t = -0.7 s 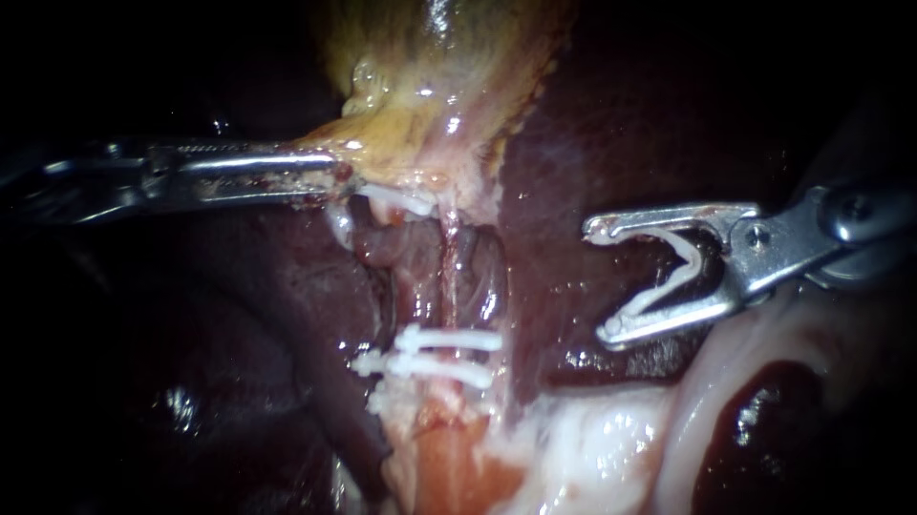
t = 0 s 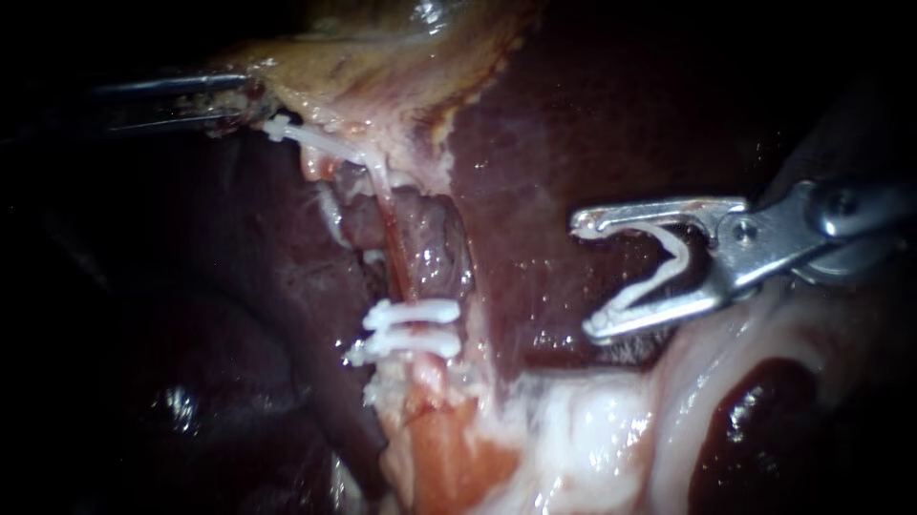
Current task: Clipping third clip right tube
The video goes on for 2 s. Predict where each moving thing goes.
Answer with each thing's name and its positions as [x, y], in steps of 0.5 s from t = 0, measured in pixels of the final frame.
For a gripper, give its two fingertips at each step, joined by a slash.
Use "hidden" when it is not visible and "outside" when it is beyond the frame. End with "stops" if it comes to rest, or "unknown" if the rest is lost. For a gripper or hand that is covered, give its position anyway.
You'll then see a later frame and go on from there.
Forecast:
white surgical clip: [645, 270] [516, 231] [420, 239] [386, 251] [385, 241]
right gripper: [572, 223]/[586, 332] [460, 194]/[444, 278] [369, 208]/[346, 282] [324, 227]/[311, 292] [315, 233]/[309, 273]

